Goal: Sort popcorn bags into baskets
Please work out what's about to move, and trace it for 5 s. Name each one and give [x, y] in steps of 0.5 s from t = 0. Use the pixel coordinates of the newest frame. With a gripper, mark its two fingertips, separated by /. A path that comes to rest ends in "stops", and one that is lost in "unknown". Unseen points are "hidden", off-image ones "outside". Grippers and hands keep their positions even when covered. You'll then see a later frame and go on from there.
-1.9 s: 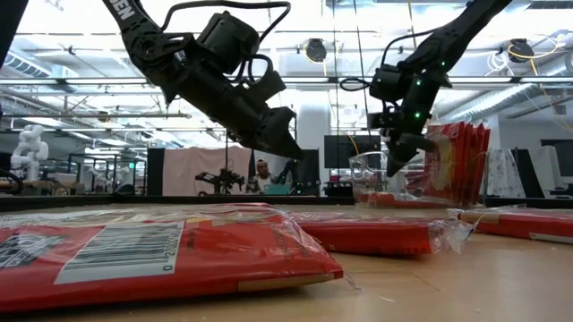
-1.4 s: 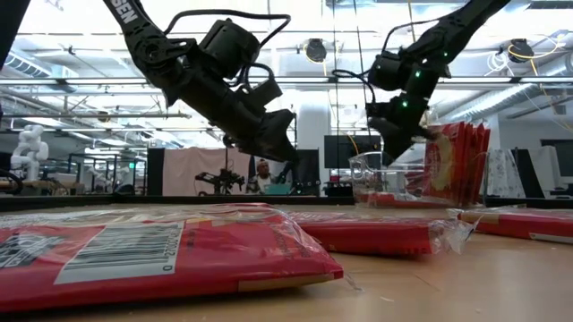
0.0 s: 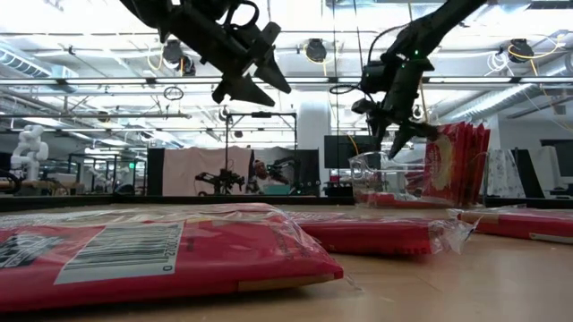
red popcorn bag: [403, 199] [403, 199] [403, 199] [403, 199] [403, 199] [403, 199] [408, 200] [412, 200] [412, 198] [412, 193] [412, 189]
clear plastic basket: [418, 179] [418, 179] [418, 179] [418, 179] [418, 179] [418, 179] [424, 179] [428, 179] stops
red popcorn bag: [442, 163] [442, 163] [442, 163] [442, 163] [442, 163] [442, 163] [448, 162] [452, 161] stops
red popcorn bag: [451, 164] [451, 164] [451, 164] [451, 164] [451, 164] [451, 164] [457, 162] [462, 162] stops
red popcorn bag: [460, 165] [460, 165] [460, 165] [460, 165] [460, 165] [460, 165] [466, 163] [472, 163] stops
red popcorn bag: [468, 166] [468, 166] [468, 166] [468, 166] [468, 166] [468, 166] [475, 165] [481, 165] stops
robot's right gripper: [375, 155]/[389, 159] [375, 178]/[389, 182] [380, 189]/[393, 192] [388, 203]/[401, 205] [389, 203]/[400, 202] [387, 205]/[396, 203] [383, 195]/[398, 196] [393, 206]/[406, 208] [400, 211]/[401, 211] [392, 193]/[392, 193] [387, 177]/[387, 177]

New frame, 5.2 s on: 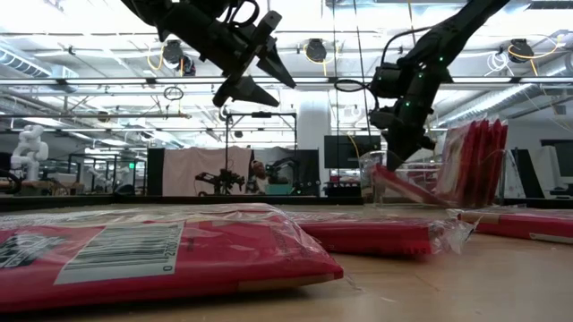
red popcorn bag: [412, 187] [415, 178] [422, 172] [430, 168] [437, 166] [443, 165] [445, 165] [445, 165] [428, 171] [417, 195] [417, 195]
red popcorn bag: [456, 162] [456, 162] [459, 162] [463, 162] [466, 162] [469, 162] [470, 162] [470, 162] [466, 162] stops
red popcorn bag: [466, 162] [466, 162] [469, 162] [473, 162] stops
robot's left gripper: [281, 104]/[296, 87] [292, 66]/[306, 47] [310, 56]/[322, 40] [362, 96]/[371, 87] [380, 119]/[390, 113] [383, 120]/[394, 113] [393, 109]/[406, 102] [398, 115]/[411, 108] [406, 123]/[421, 116] [385, 116]/[399, 107] [323, 112]/[338, 102]
robot's right gripper: [388, 172]/[388, 172] [399, 160]/[399, 160] [415, 153]/[415, 153] [422, 155]/[422, 155] [438, 147]/[438, 147] [450, 147]/[450, 147] [450, 147]/[450, 147] [451, 146]/[451, 146] [452, 145]/[452, 145] [437, 127]/[439, 128] [390, 130]/[392, 134]

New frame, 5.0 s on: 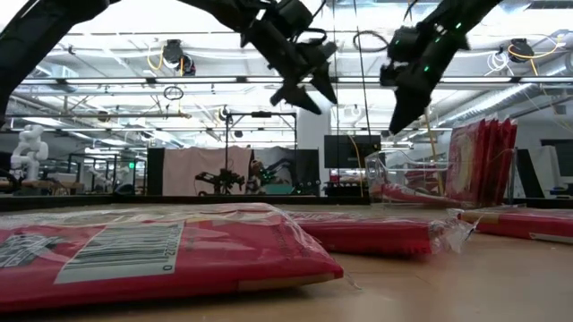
robot's left gripper: [323, 112]/[338, 102] [316, 114]/[333, 104] [319, 112]/[336, 102] [319, 112]/[336, 102] [325, 107]/[342, 96] [343, 89]/[358, 76] [339, 96]/[354, 83] [346, 91]/[362, 77] [341, 95]/[356, 82] [342, 94]/[357, 81] [339, 98]/[355, 85]
robot's right gripper: [390, 130]/[392, 134] [393, 173]/[388, 174] [401, 195]/[397, 194] [406, 200]/[406, 200] [406, 162]/[406, 162] [422, 148]/[422, 148] [405, 178]/[405, 177] [429, 177]/[427, 173] [451, 155]/[452, 150] [406, 143]/[405, 143] [398, 177]/[394, 176]

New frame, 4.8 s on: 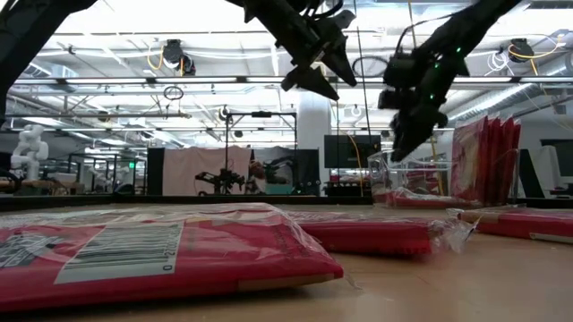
red popcorn bag: [423, 199] [423, 199] [423, 200] [418, 186] [414, 172] [407, 157] [402, 141] [397, 135] [397, 120] [351, 90] [321, 80]
robot's left gripper: [339, 98]/[355, 85] [341, 97]/[358, 82] [342, 96]/[358, 82] [341, 97]/[357, 83] [344, 94]/[360, 80] [350, 83]/[364, 69] [363, 94]/[382, 74] [360, 111]/[376, 100] [372, 91]/[373, 91] [347, 58]/[348, 58] [311, 44]/[311, 44]
robot's right gripper: [395, 161]/[391, 161] [398, 187]/[393, 186] [408, 197]/[403, 195] [404, 198]/[403, 198] [401, 163]/[401, 163] [403, 133]/[403, 133] [400, 123]/[400, 123] [393, 116]/[393, 116] [393, 106]/[393, 106] [388, 68]/[391, 71] [344, 23]/[349, 39]

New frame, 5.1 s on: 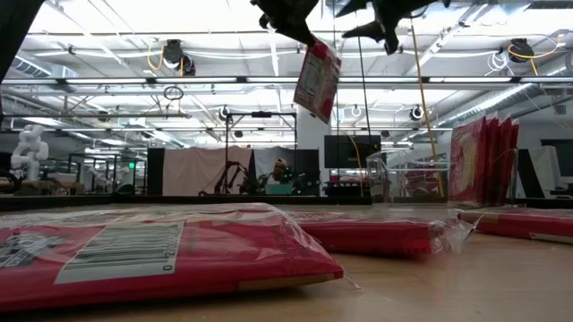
red popcorn bag: [317, 80] [328, 80] [319, 75] [341, 66] [363, 56] [432, 56] [448, 113] [438, 127] [438, 114] [435, 90] [430, 64]
robot's left gripper: [313, 45]/[313, 45] [324, 42]/[324, 42] [334, 36]/[334, 36] [331, 37]/[333, 36] [274, 57]/[283, 50] [265, 66]/[272, 60] [267, 64]/[274, 57] [267, 62]/[275, 56] [301, 64]/[307, 54] [419, 57]/[426, 46] [462, 96]/[474, 84]
robot's right gripper: [336, 18]/[342, 35] [334, 34]/[343, 50] [330, 51]/[335, 62] [334, 58]/[334, 59] [373, 46]/[373, 46] [434, 42]/[434, 42] [448, 95]/[448, 95] [434, 114]/[434, 114] [432, 96]/[433, 96] [454, 57]/[454, 57] [425, 43]/[425, 43]

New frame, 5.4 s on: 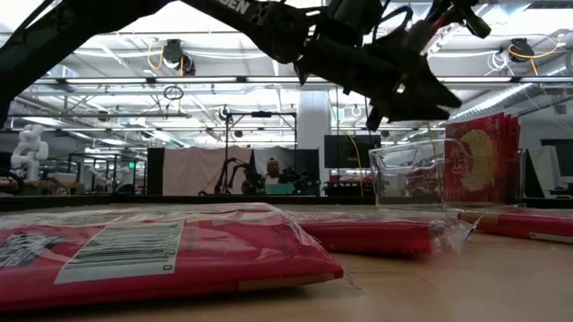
red popcorn bag: [426, 44] [411, 43] [411, 49] [428, 78] [445, 106] [452, 121] [453, 129] [454, 136] [455, 144] [455, 153] [455, 161]
robot's left gripper: [449, 115]/[460, 104] [449, 145]/[461, 138] [427, 152]/[439, 147] [397, 163]/[409, 160] [383, 162]/[394, 157] [354, 125]/[362, 119] [343, 129]/[350, 124] [343, 130]/[349, 123] stops
robot's right gripper: [417, 36]/[417, 36] [415, 29]/[415, 29] [419, 31]/[419, 31] [449, 56]/[449, 56] [454, 86]/[454, 86] [453, 109]/[453, 109] [444, 105]/[444, 105] [455, 119]/[455, 119] [455, 120]/[455, 120] [454, 121]/[458, 121] [452, 117]/[458, 117]

